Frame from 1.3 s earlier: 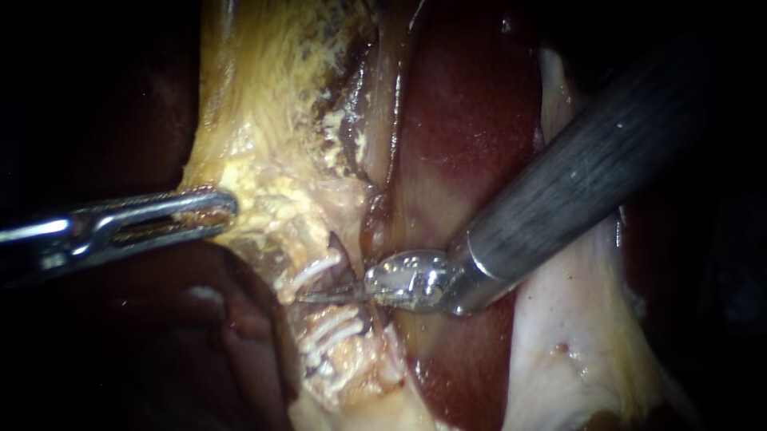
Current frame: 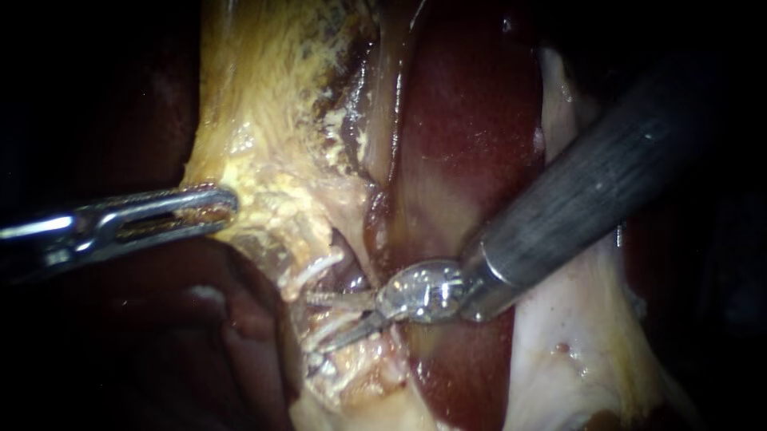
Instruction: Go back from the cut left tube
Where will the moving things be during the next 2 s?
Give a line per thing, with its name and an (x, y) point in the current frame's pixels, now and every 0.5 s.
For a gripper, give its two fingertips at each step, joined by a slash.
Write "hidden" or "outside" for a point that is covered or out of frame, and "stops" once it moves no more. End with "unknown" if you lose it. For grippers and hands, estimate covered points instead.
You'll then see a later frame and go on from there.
yellow gallbladder: (283, 125) (281, 123) (284, 122) (319, 117) (349, 114)
left gripper: (235, 196)/(232, 214) (233, 193)/(231, 211) (236, 190)/(234, 208) (289, 181)/(288, 196) (334, 177)/(333, 193)
right gripper (scissors): (306, 296)/(314, 351) (379, 262)/(390, 323) (449, 217)/(460, 284) stops

